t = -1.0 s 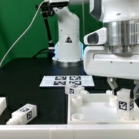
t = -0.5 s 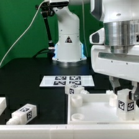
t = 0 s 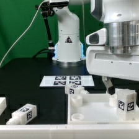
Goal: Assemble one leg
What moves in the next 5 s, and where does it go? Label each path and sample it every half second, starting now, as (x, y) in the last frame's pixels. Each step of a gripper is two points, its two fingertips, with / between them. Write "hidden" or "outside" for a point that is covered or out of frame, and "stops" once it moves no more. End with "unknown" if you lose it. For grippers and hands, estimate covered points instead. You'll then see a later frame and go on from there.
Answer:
gripper: (113, 95)/outside (113, 97)/outside (114, 100)/(137, 97) (120, 99)/(132, 98) (120, 98)/(133, 98) (122, 97)/(132, 99) (121, 96)/(133, 100) (115, 96)/outside (112, 99)/outside (112, 100)/outside (120, 99)/(132, 99)

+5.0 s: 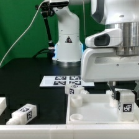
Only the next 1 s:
white table leg with tags: (126, 107) (125, 107) (116, 106)
white square tabletop: (101, 110) (101, 110) (95, 109)
gripper: (120, 99)/(132, 99) (119, 99)/(132, 99) (111, 98)/(123, 100)

